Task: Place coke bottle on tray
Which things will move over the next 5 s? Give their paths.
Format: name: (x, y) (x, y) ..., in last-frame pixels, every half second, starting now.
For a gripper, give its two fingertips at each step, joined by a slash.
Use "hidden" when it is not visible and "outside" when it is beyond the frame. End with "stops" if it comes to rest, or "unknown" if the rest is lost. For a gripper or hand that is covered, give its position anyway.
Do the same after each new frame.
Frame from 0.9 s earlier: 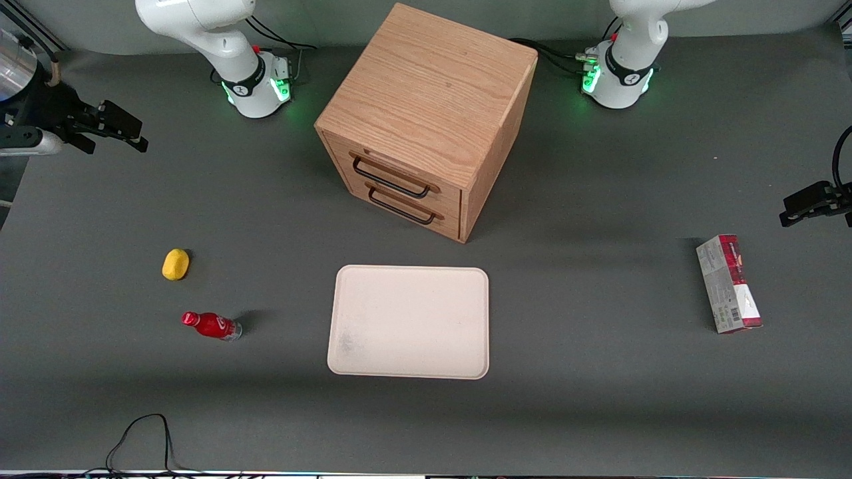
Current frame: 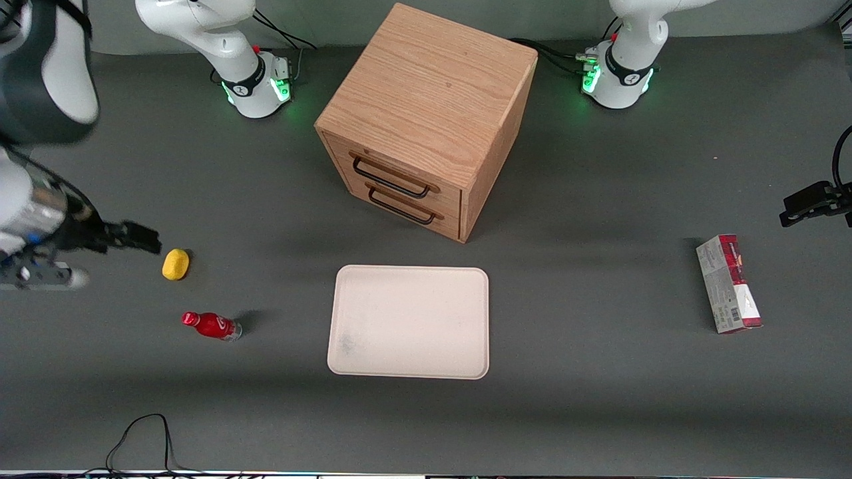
red coke bottle: (213, 325) (213, 325) (213, 325) (215, 325) (234, 324) (272, 321) (309, 318) (343, 340) stops
gripper: (109, 249)/(158, 250) (151, 315)/(194, 315) (177, 319)/(215, 319) (185, 319)/(215, 319) (191, 325)/(204, 324) (165, 304)/(181, 301) (270, 293)/(287, 290) (326, 333)/(340, 330) (322, 338)/(349, 333) (287, 335)/(332, 330) (166, 274)/(213, 278)

